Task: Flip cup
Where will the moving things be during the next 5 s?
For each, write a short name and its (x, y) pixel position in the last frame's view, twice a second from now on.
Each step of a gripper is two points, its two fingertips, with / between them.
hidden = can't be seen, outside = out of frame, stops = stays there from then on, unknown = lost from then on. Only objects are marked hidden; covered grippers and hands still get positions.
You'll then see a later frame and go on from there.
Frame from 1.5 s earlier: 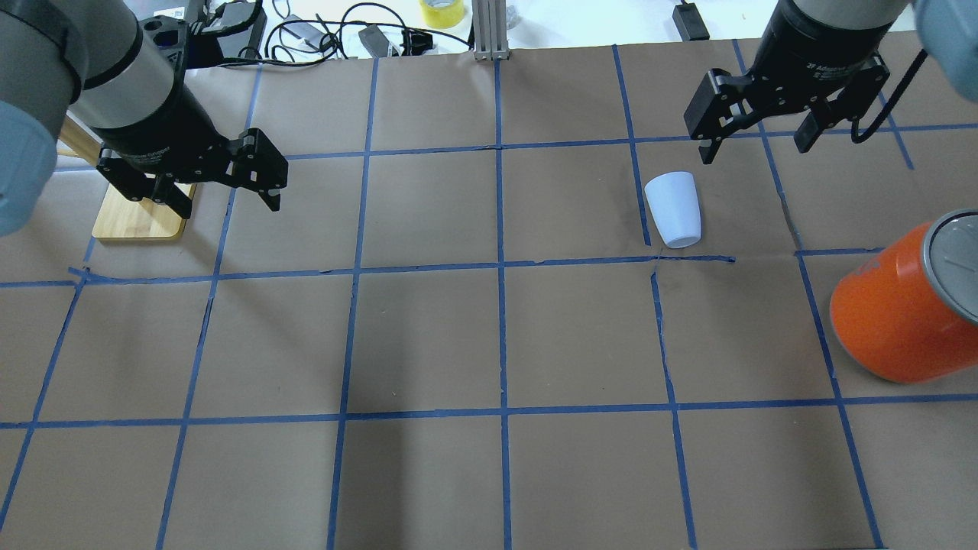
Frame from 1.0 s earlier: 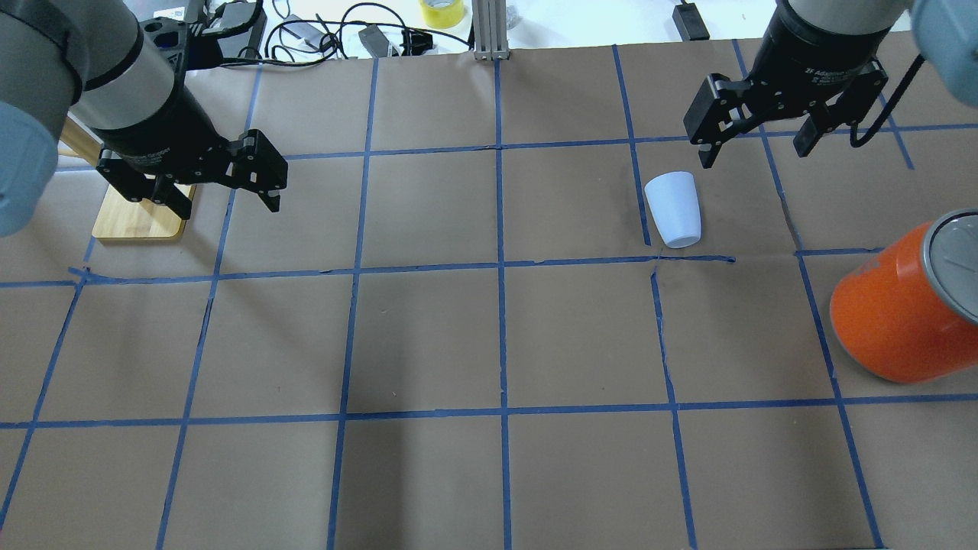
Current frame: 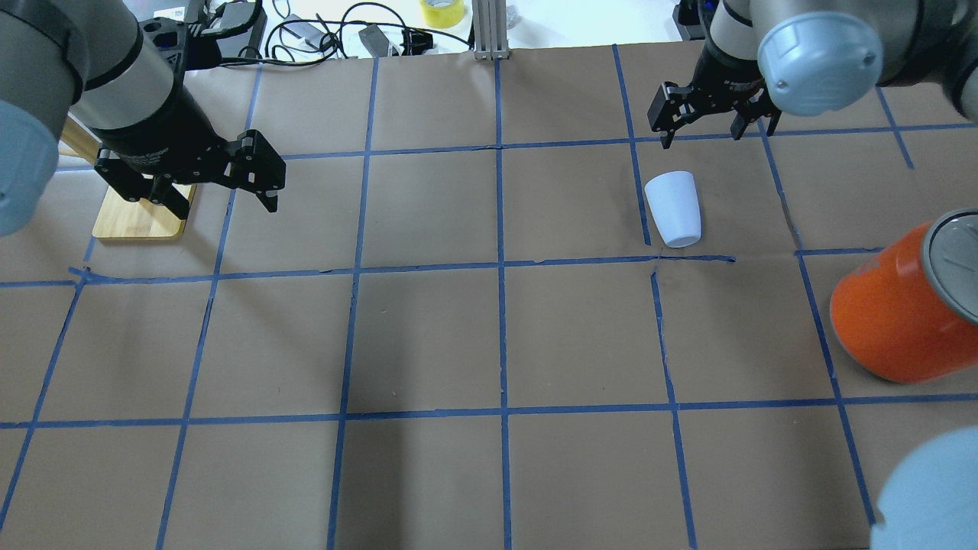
pale blue cup: (674, 209) (674, 209) (674, 209) (674, 209) (674, 209) (675, 208) (605, 201) (541, 204) (488, 221) (471, 234) (463, 236)
robot's left gripper: (190, 213)/(271, 206) (187, 213)/(268, 206) (175, 214)/(257, 209) (180, 222)/(261, 217) (184, 225)/(264, 220) (185, 225)/(266, 219) (183, 222)/(264, 216) (136, 205)/(217, 192) (78, 206)/(160, 190) (61, 216)/(142, 199) (65, 220)/(145, 203)
robot's right gripper: (668, 143)/(732, 136) (660, 171)/(715, 169) (649, 193)/(702, 192) (647, 201)/(699, 199) (648, 203)/(694, 200) (662, 205)/(678, 204) (617, 185)/(632, 180) (516, 202)/(528, 190) (470, 225)/(475, 210) (460, 239)/(463, 225) (460, 250)/(466, 222)

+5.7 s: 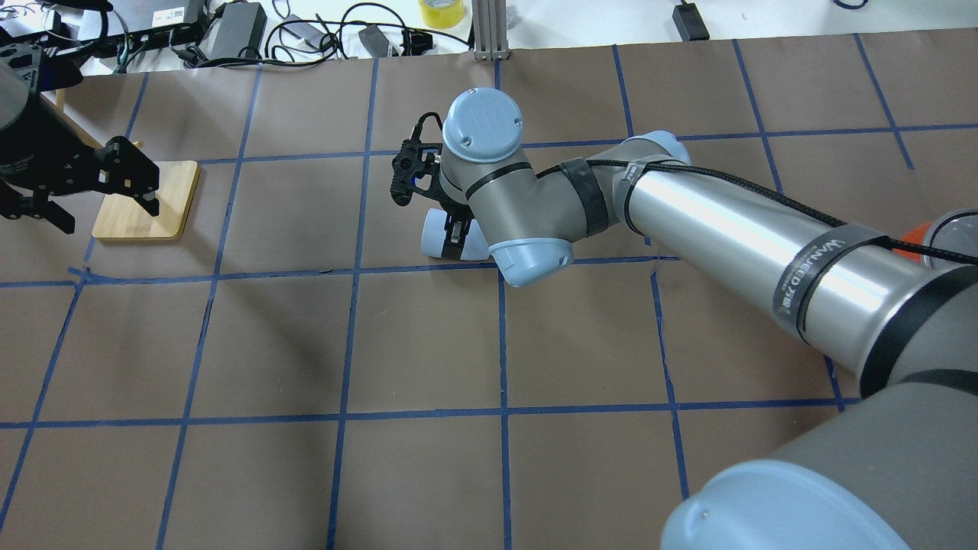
pale blue cup: (457, 235) (457, 235) (457, 235) (457, 235) (457, 235) (457, 235) (457, 235) (456, 234) (455, 229) (449, 221) (400, 183)
robot's left gripper: (77, 226)/(155, 210) (99, 224)/(172, 204) (137, 215)/(205, 195) (224, 189)/(282, 170) (301, 180)/(352, 163) (366, 193)/(411, 178) (411, 209)/(455, 194) (418, 228)/(462, 213) (444, 230)/(475, 215) (446, 195)/(450, 193) (419, 168)/(422, 167)
robot's right gripper: (452, 243)/(464, 192) (469, 213)/(485, 159) (528, 185)/(558, 133) (604, 158)/(655, 113) (643, 169)/(720, 142) (680, 153)/(766, 150) (689, 148)/(777, 148) (692, 148)/(780, 148) (692, 152)/(780, 152) (699, 148)/(788, 145) (701, 148)/(790, 144)

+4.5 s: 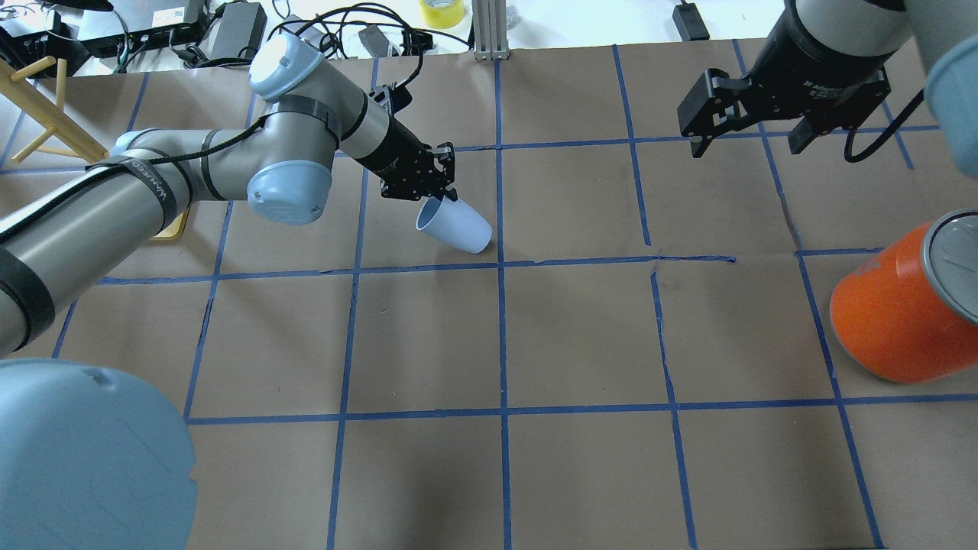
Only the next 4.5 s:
pale blue cup: (454, 225) (404, 187) (354, 157) (310, 149) (304, 159) (298, 169) (293, 177) stops
robot's left gripper: (448, 199)/(453, 196) (423, 172)/(426, 170) (361, 127)/(364, 126) (320, 131)/(323, 130) (305, 148)/(308, 147) (306, 156)/(309, 155) (290, 157)/(319, 155) (248, 148)/(309, 144) (198, 144)/(273, 137) (197, 163)/(277, 152)
robot's right gripper: (698, 148)/(787, 146) (701, 148)/(790, 144) (702, 148)/(790, 144) (702, 145)/(791, 141) (709, 142)/(798, 138) (715, 143)/(803, 138) (713, 144)/(801, 140) (717, 141)/(804, 132) (741, 97)/(830, 90) (727, 106)/(814, 98)

